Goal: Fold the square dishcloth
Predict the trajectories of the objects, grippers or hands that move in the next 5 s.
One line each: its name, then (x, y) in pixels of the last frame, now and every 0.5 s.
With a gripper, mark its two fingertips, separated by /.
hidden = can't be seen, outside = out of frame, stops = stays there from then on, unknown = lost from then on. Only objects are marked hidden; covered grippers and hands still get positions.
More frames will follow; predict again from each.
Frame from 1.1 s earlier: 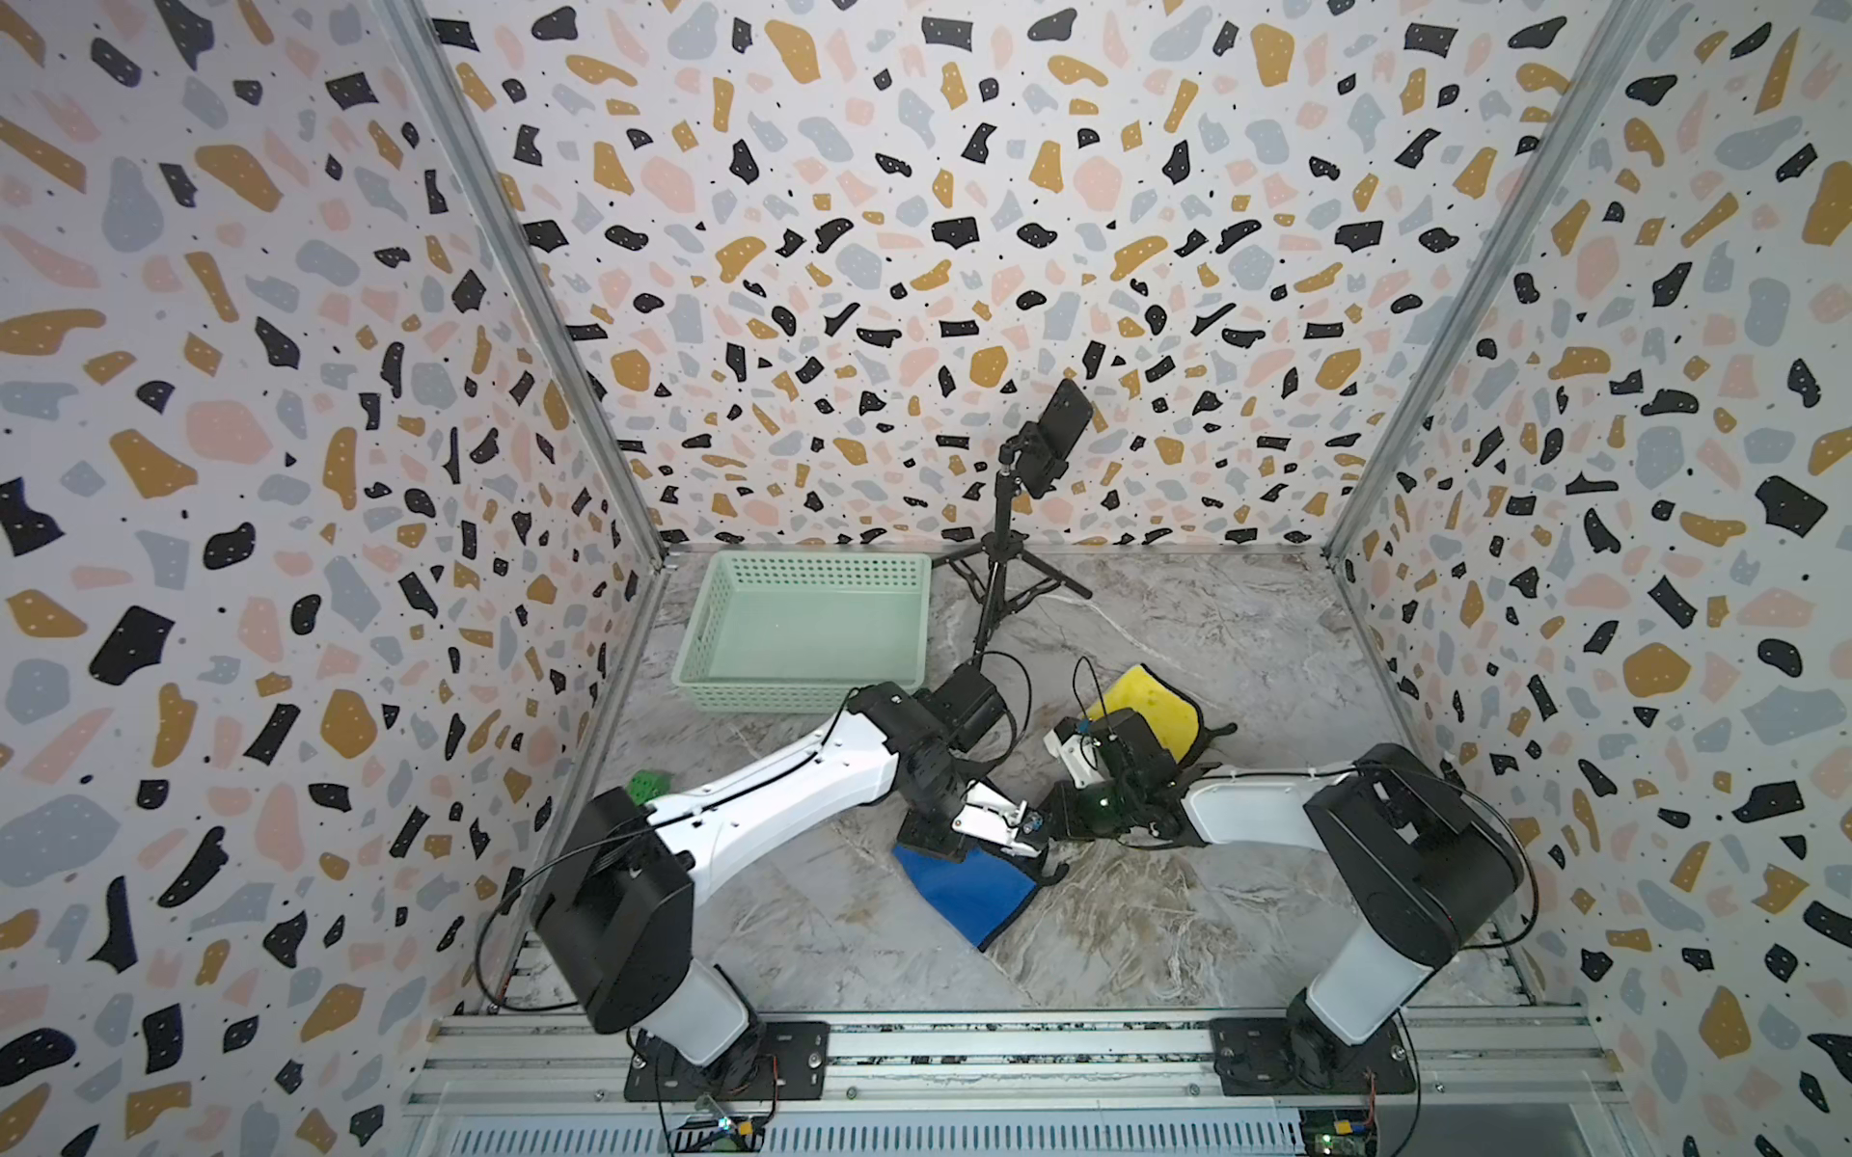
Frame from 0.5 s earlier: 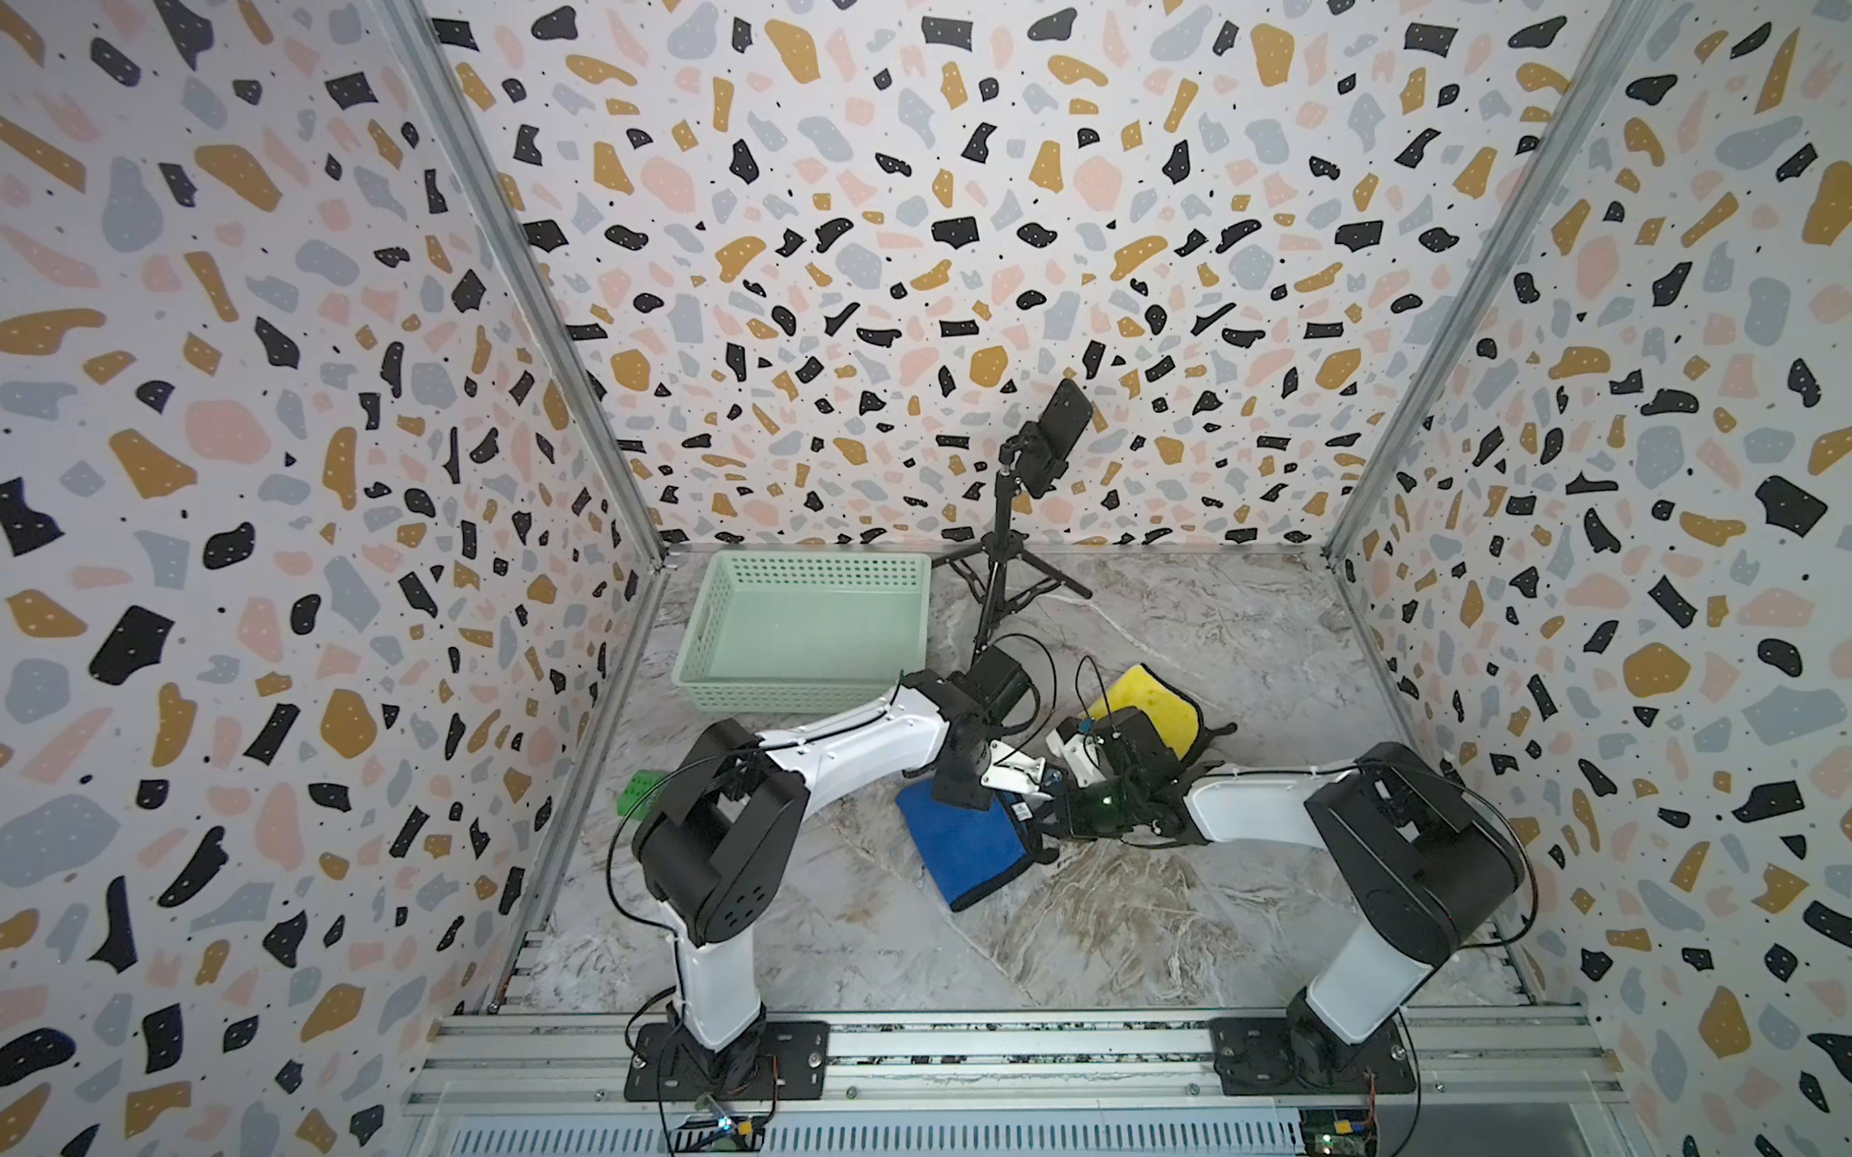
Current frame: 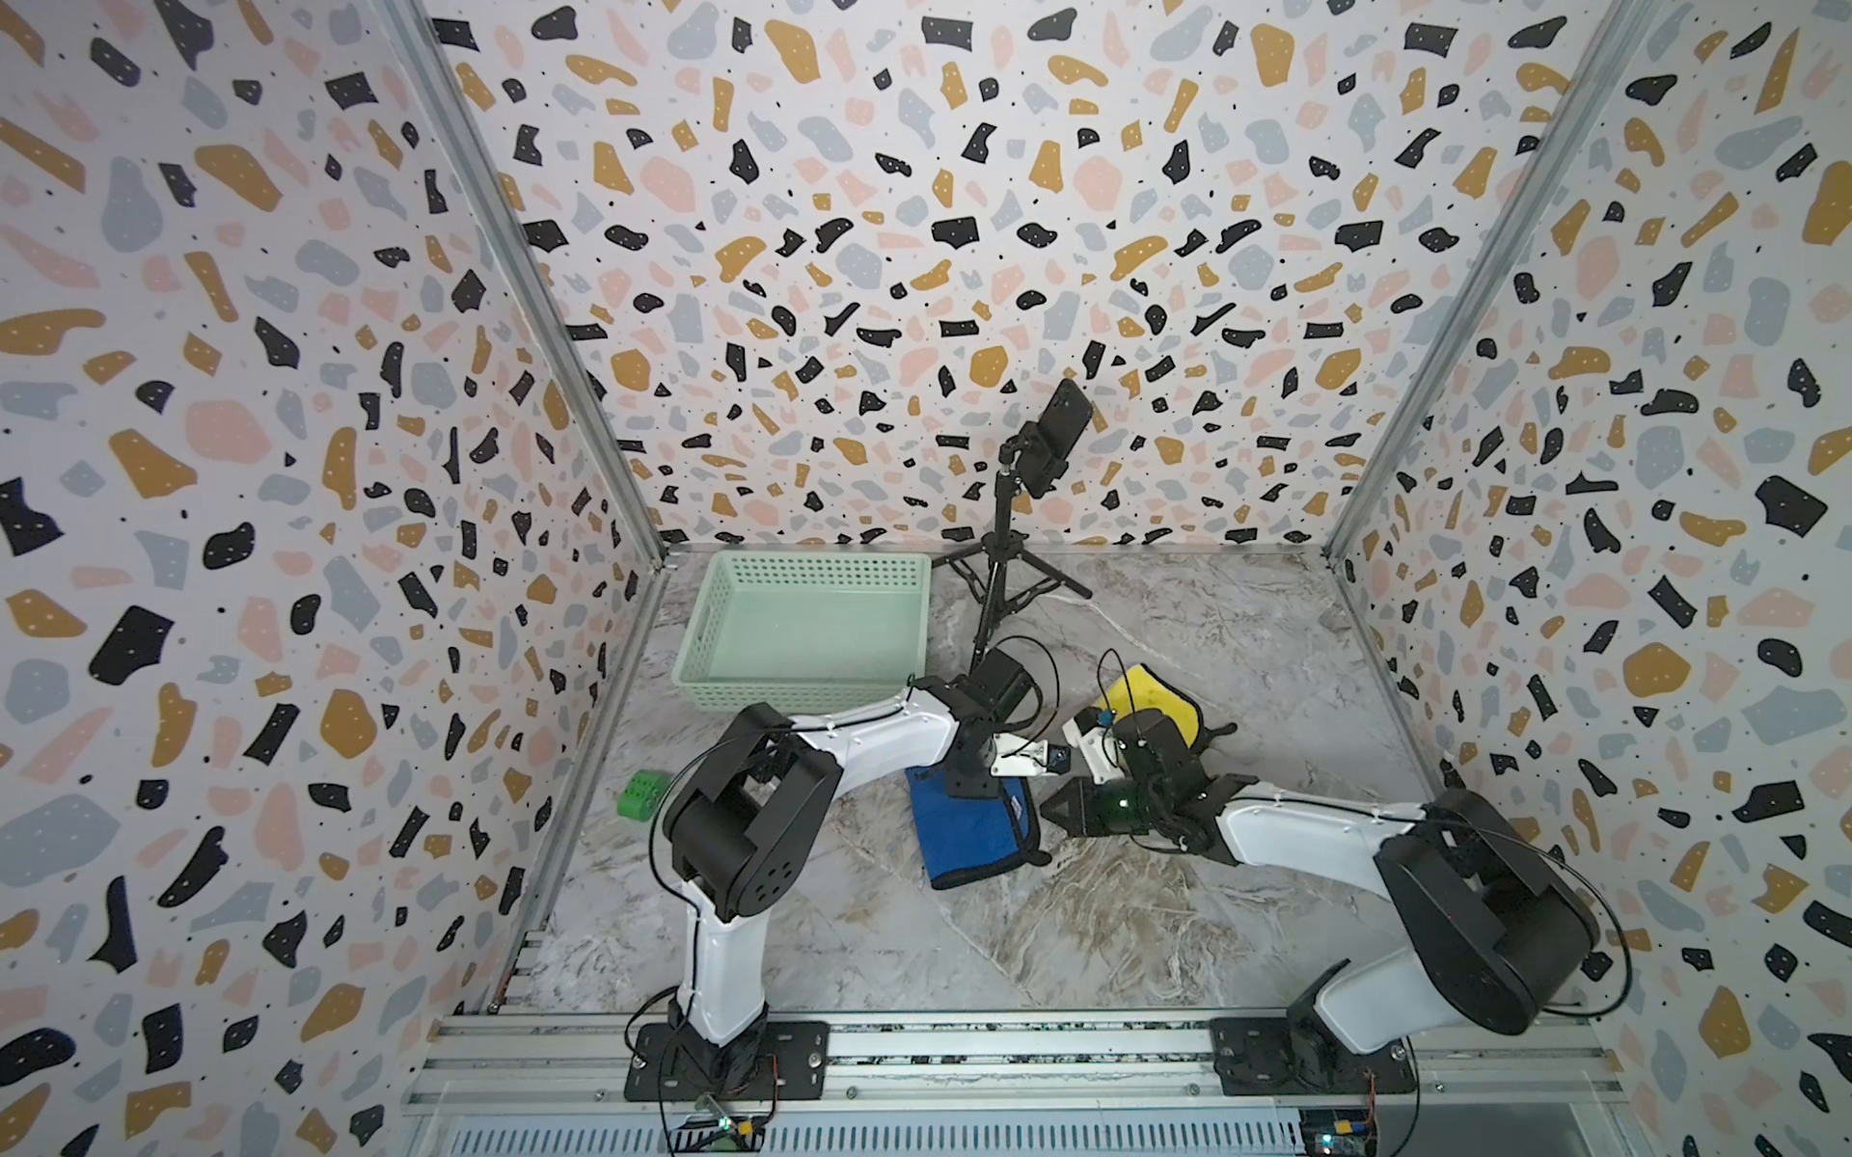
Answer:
robot's left gripper: (989, 754)/(987, 790) (976, 692)/(990, 753) (926, 760)/(926, 762) (922, 766)/(922, 767) (925, 736)/(935, 765) (943, 819)/(945, 844) (941, 818)/(941, 850) (834, 699)/(873, 753) (812, 755)/(857, 800) stops
robot's right gripper: (1042, 812)/(1043, 812) (1031, 806)/(1032, 806) (971, 771)/(972, 771) (999, 775)/(1000, 775) (993, 832)/(993, 832) (1002, 840)/(1002, 840) (1004, 839)/(1004, 839) (956, 772)/(957, 772) (959, 780)/(960, 780) (938, 772)/(938, 772) (937, 836)/(937, 836)

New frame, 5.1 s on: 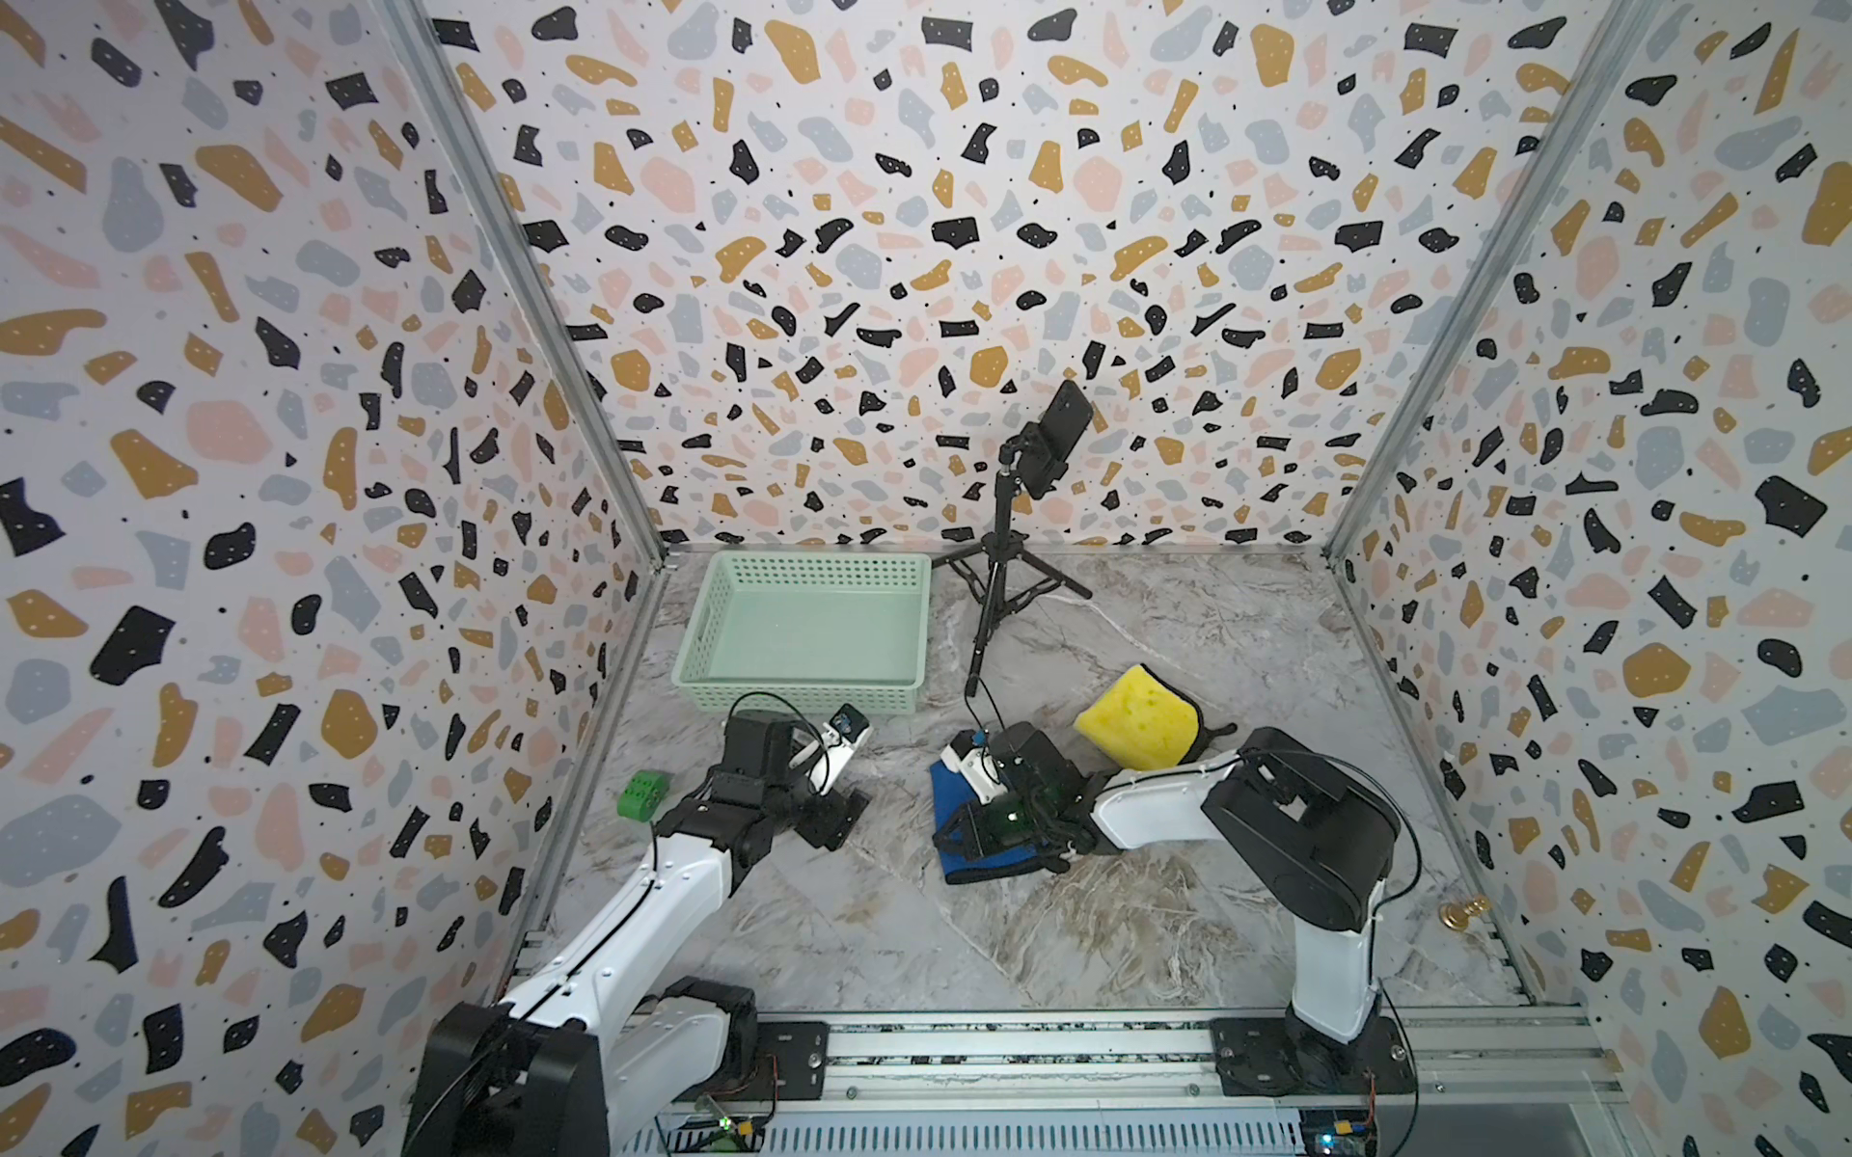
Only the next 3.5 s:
robot's left gripper: (821, 763)/(866, 800) (816, 757)/(863, 794) (811, 754)/(860, 790) (781, 731)/(839, 758) (784, 721)/(843, 740) (764, 714)/(824, 723) stops
robot's right gripper: (936, 840)/(937, 840) (960, 780)/(963, 780) (999, 774)/(1006, 774) (1087, 698)/(1157, 685) (1255, 734)/(1335, 749) (1239, 740)/(1313, 749) (1233, 712)/(1306, 720) (1233, 712)/(1306, 719)

